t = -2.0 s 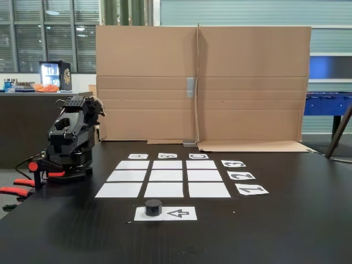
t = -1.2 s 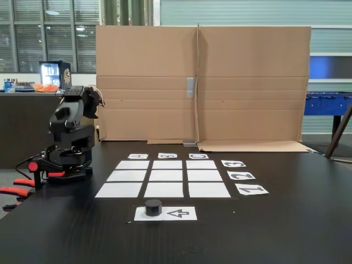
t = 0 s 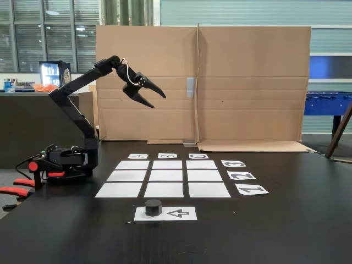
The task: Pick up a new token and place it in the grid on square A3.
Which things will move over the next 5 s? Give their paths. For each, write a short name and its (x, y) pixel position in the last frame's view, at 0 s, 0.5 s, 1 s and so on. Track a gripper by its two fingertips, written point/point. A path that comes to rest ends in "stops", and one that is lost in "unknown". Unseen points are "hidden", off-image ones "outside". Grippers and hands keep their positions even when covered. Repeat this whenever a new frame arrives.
black robot gripper: (154, 108)/(166, 98) (143, 123)/(155, 111) (132, 143)/(141, 135) (134, 164)/(144, 161) (140, 183)/(151, 184) (143, 195)/(155, 197) (145, 200)/(157, 203) (146, 205)/(158, 209) (148, 205)/(160, 210) stops

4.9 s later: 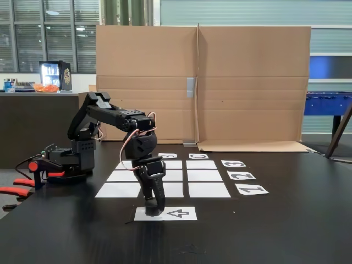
black cylindrical token: (153, 208) (148, 209) (145, 209) (145, 210) (146, 209) (151, 208) stops
black robot gripper: (150, 205)/(162, 211) (149, 206)/(159, 212) (147, 206)/(159, 213) (144, 207)/(157, 214) (141, 208)/(150, 214) (141, 209)/(147, 214) (142, 209)/(149, 213) (145, 207)/(155, 212) (147, 206)/(157, 211) (149, 205)/(159, 210) (150, 204)/(159, 209)

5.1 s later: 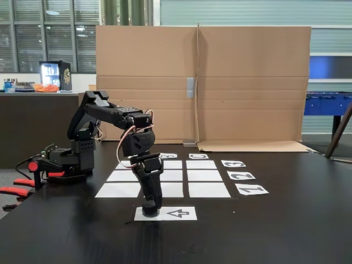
black cylindrical token: (151, 208) (166, 182) (181, 156) (172, 142) (154, 139) (140, 140) (143, 152) (139, 158) (136, 160) stops
black robot gripper: (150, 204)/(159, 209) (164, 179)/(174, 181) (177, 155)/(188, 152) (168, 142)/(179, 138) (149, 139)/(160, 134) (135, 141)/(146, 136) (137, 152)/(148, 150) (133, 158)/(144, 156) (130, 160)/(144, 157) (128, 161)/(146, 157) (127, 159)/(146, 154)

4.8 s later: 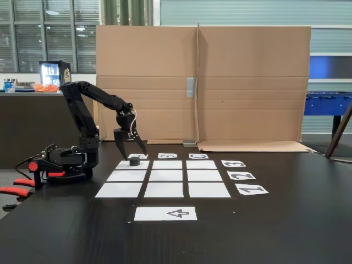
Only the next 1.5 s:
black robot gripper: (127, 161)/(146, 156) (127, 157)/(146, 151) (136, 132)/(148, 121) (144, 107)/(151, 92)

